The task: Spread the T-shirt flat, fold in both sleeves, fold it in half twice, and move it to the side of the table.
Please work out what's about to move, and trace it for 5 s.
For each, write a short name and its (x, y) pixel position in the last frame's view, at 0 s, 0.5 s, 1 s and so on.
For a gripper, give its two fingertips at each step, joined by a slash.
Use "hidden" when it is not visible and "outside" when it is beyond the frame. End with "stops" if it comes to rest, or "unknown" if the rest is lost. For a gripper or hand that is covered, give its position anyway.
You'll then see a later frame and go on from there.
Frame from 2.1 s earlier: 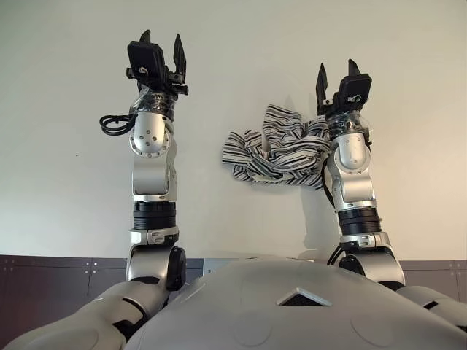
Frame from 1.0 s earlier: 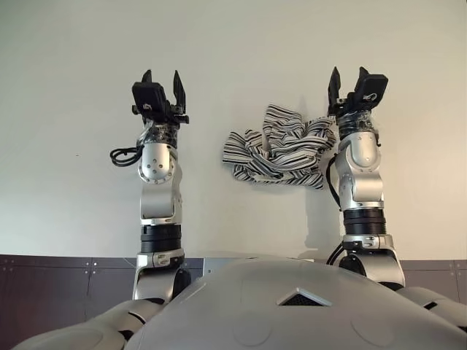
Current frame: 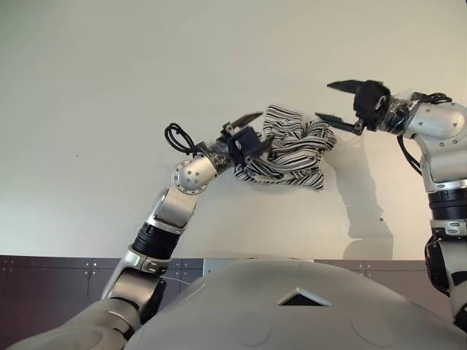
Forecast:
black and white striped T-shirt: (281, 149) (277, 147) (264, 139) (257, 141) (270, 158) (268, 145) (268, 145) (269, 146) (272, 148) (284, 153) (264, 145)
left gripper: (263, 112)/(274, 136) (240, 122)/(250, 142) (186, 102)/(204, 119) (183, 114)/(198, 133) (219, 152)/(225, 170) (186, 127)/(202, 144) (187, 136)/(204, 155) (190, 134)/(206, 153) (201, 130)/(214, 151) (237, 123)/(243, 145) (209, 79)/(216, 100)
right gripper: (314, 113)/(327, 85) (326, 142)/(332, 117) (333, 150)/(333, 125) (315, 151)/(316, 119) (312, 177)/(313, 151) (341, 165)/(339, 141) (321, 222)/(322, 200) (319, 213)/(317, 200) (323, 206)/(319, 201) (355, 206)/(351, 203) (348, 210)/(345, 208)

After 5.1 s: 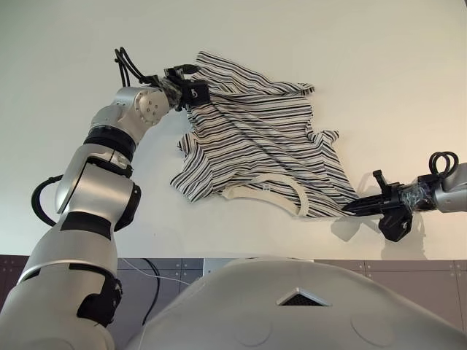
black and white striped T-shirt: (259, 142) (260, 142) (268, 147) (267, 147) (265, 150) (264, 148) (263, 144) (264, 129) (268, 95) (271, 61) (274, 58)
left gripper: (201, 69)/(207, 89) (221, 129)/(228, 155) (206, 156)/(215, 179) (194, 125)/(200, 147) (194, 163)/(196, 185) (194, 168)/(195, 185) (195, 159)/(192, 170) (190, 137)/(188, 145) (179, 97)/(180, 106) (168, 56)/(172, 66) (166, 55)/(171, 66)
right gripper: (345, 211)/(341, 209) (325, 204)/(320, 198) (351, 202)/(346, 197) (348, 210)/(343, 205) (345, 214)/(340, 210) (343, 206)/(338, 201) (341, 196)/(336, 191) (339, 190)/(335, 184) outside outside outside

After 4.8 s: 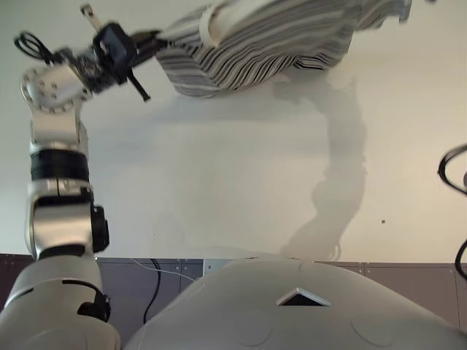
black and white striped T-shirt: (274, 40) (275, 84) (276, 128) (274, 152) (267, 144) (263, 142) (269, 157) (275, 156) stops
left gripper: (161, 32)/(167, 42) (174, 89)/(177, 101) (187, 147)/(187, 161) (194, 172)/(194, 186) (195, 150)/(196, 161) (196, 137)/(198, 146) (185, 157)/(189, 166) (147, 177)/(155, 181) (168, 189)/(174, 192) (171, 188)/(175, 191) (174, 187)/(176, 191)
right gripper: outside outside outside (360, 208)/(360, 195) (341, 171)/(342, 161) (328, 146)/(331, 137) (355, 145)/(359, 135) (418, 75)/(432, 65) (435, 63)/(448, 55) (423, 70)/(436, 61) (411, 76)/(424, 67)

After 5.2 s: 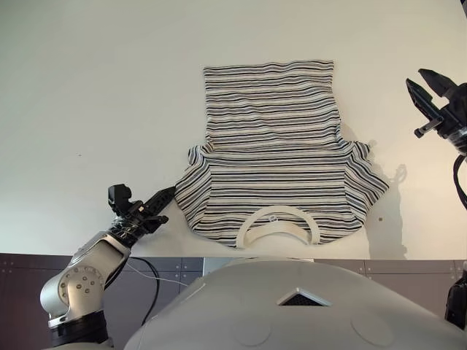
left gripper: (175, 187)/(176, 190) (170, 175)/(171, 178) (205, 182)/(207, 185) (212, 183)/(215, 188) (188, 168)/(193, 176) (202, 146)/(207, 155) (208, 153)/(213, 161) (193, 161)/(200, 168) (190, 162)/(197, 169) (195, 162)/(201, 170) (196, 157)/(203, 165)
right gripper: (406, 79)/(419, 69) (405, 80)/(417, 71) (394, 81)/(406, 73) (385, 82)/(397, 73) (381, 83)/(393, 74) (374, 80)/(385, 71) (373, 106)/(384, 99) (374, 164)/(384, 160) (366, 196)/(374, 195) (360, 189)/(365, 188) (344, 186)/(349, 184)

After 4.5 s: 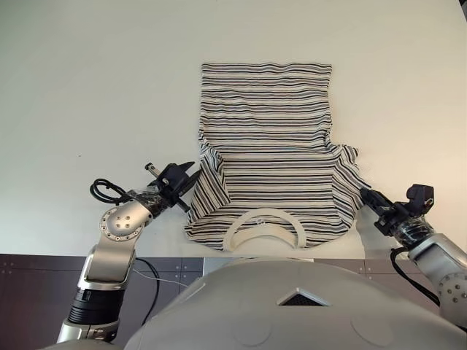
black and white striped T-shirt: (269, 157) (272, 156) (275, 156) stops
left gripper: (195, 162)/(201, 170) (196, 157)/(203, 165) (197, 153)/(204, 160) (205, 167)/(212, 175) (211, 196)/(215, 206) (215, 221)/(214, 234) (225, 229)/(221, 244) (225, 230)/(221, 236) (223, 222)/(220, 228) stops
right gripper: (360, 189)/(365, 188) (344, 186)/(349, 184) (327, 183)/(333, 180) (324, 191)/(330, 186) (339, 180)/(345, 173) (360, 143)/(367, 136) (369, 145)/(376, 136) (374, 174)/(381, 162) (364, 232)/(363, 218) (359, 224)/(353, 206) (354, 220)/(347, 207)

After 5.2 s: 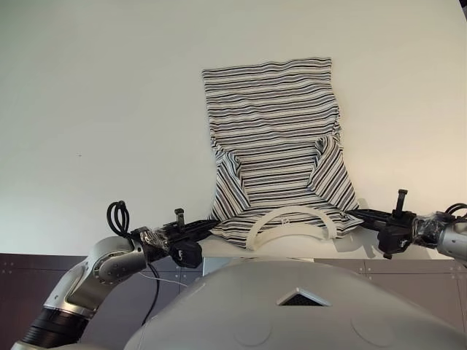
black and white striped T-shirt: (278, 154) (282, 159) (280, 128) (278, 116) (277, 114) (288, 121) (290, 143) (281, 152) (272, 149) (266, 148) (266, 148)
left gripper: (220, 221)/(217, 226) (211, 205)/(206, 210) (202, 100)/(203, 109) (194, 63)/(201, 73) (234, 83)/(242, 97) (237, 114)/(241, 127) (221, 86)/(225, 99) (230, 102)/(232, 114) (227, 154)/(229, 167) (215, 190)/(216, 205) (228, 200)/(226, 214)
right gripper: (352, 219)/(346, 211) (375, 199)/(370, 191) (352, 100)/(355, 91) (342, 73)/(351, 61) (332, 82)/(342, 69) (344, 116)/(347, 96) (340, 170)/(334, 145) (336, 190)/(332, 164) (336, 207)/(335, 179) (325, 215)/(322, 186) (316, 204)/(310, 183)

